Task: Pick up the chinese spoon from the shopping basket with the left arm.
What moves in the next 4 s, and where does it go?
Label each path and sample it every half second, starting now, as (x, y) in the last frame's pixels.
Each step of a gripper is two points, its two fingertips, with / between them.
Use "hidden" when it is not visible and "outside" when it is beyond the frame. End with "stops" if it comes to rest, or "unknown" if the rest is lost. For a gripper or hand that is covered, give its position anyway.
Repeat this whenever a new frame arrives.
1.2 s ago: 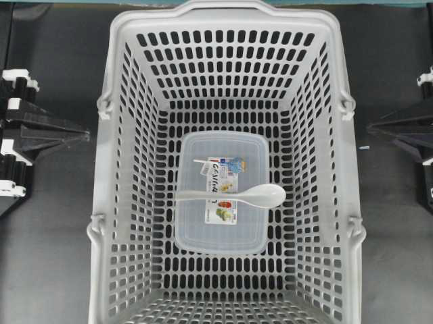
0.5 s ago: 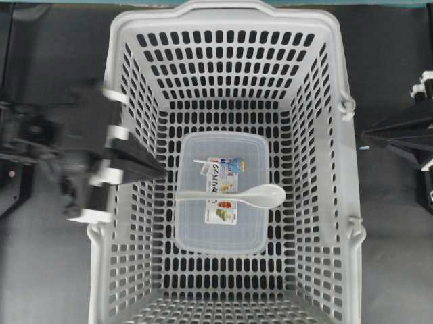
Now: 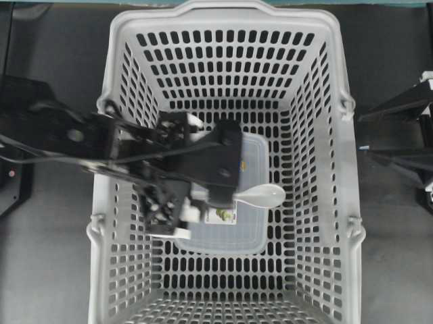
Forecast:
white chinese spoon: (234, 196) hidden hidden (236, 208) (243, 203) (248, 201) (250, 199) stops
robot's left gripper: (211, 174)/(206, 206) (231, 182)/(225, 229) (227, 185)/(221, 230) (225, 202)/(224, 211) (227, 197)/(226, 209) (225, 189)/(224, 202) stops

